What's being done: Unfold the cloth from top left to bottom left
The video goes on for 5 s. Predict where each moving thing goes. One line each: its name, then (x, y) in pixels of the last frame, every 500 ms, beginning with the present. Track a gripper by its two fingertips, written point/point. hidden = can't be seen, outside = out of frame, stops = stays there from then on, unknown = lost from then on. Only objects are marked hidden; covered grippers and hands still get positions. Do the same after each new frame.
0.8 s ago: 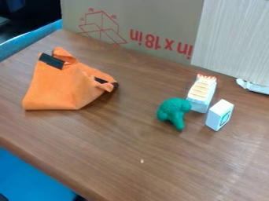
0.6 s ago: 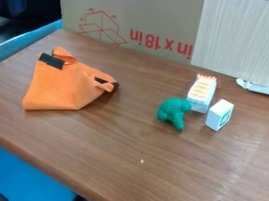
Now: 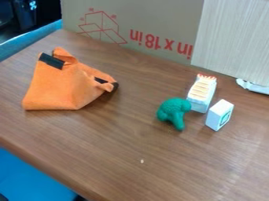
orange cloth with black tabs: (66, 83) (66, 83) (66, 83) (66, 83) (66, 83) (66, 83) (66, 84) (65, 84) (62, 83) (58, 86) (57, 89)
black robot gripper: (29, 28)/(13, 21) (29, 34)/(13, 27) (32, 41)/(16, 34) (36, 48)/(19, 41) (44, 57)/(28, 48) (50, 61)/(35, 54) (50, 61)/(41, 57) (45, 56)/(40, 54) (37, 50)/(33, 49) (18, 64)/(14, 63) (9, 81)/(5, 81)

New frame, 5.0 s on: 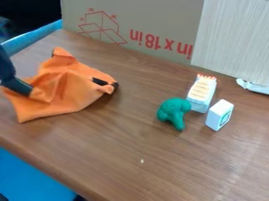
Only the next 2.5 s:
orange cloth with black tabs: (57, 89) (58, 89) (58, 89) (60, 95) (59, 103) (55, 113)

